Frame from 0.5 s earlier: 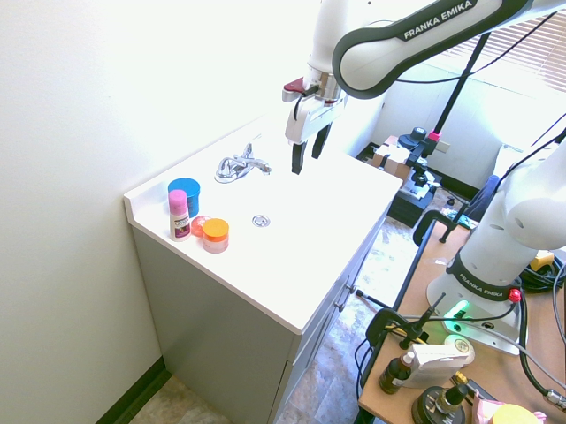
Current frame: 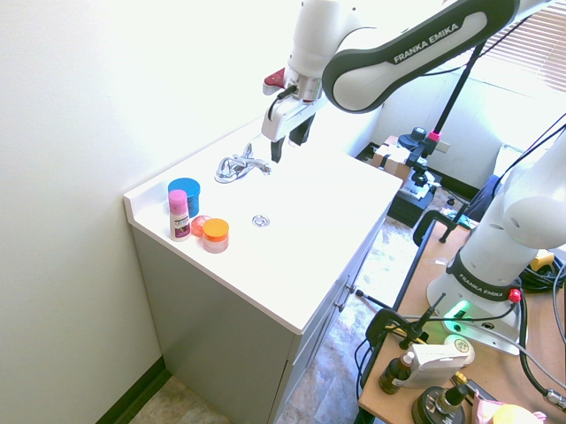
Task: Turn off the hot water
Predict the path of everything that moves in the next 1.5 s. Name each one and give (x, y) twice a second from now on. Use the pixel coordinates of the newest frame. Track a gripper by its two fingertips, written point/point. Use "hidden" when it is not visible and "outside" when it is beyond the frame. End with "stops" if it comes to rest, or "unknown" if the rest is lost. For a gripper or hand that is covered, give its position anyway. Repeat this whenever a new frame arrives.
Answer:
white Franka gripper with black fingers: (275, 162)/(294, 144) (255, 157)/(277, 138) (239, 167)/(260, 147) (229, 171)/(250, 152)

